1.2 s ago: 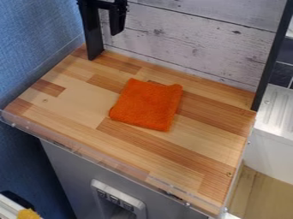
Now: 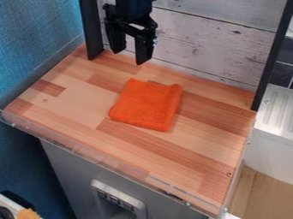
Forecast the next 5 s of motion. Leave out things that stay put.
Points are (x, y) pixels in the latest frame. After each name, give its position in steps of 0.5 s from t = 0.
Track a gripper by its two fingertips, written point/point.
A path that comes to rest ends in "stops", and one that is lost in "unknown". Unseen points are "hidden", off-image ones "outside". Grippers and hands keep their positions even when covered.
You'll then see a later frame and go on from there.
orange folded cloth: (147, 104) (147, 104) (147, 104) (147, 104) (147, 104) (146, 104) (137, 98) (124, 92) (111, 85) (109, 87) (108, 87)
black robot gripper: (118, 51)/(142, 62) (129, 65)/(145, 73) (138, 80)/(148, 86) (144, 100)/(149, 103) (145, 110)/(149, 112) (143, 115)/(147, 118) (135, 110)/(138, 113) (123, 103)/(126, 105) (111, 96)/(114, 98) (94, 81)/(114, 87) (84, 71)/(113, 80)

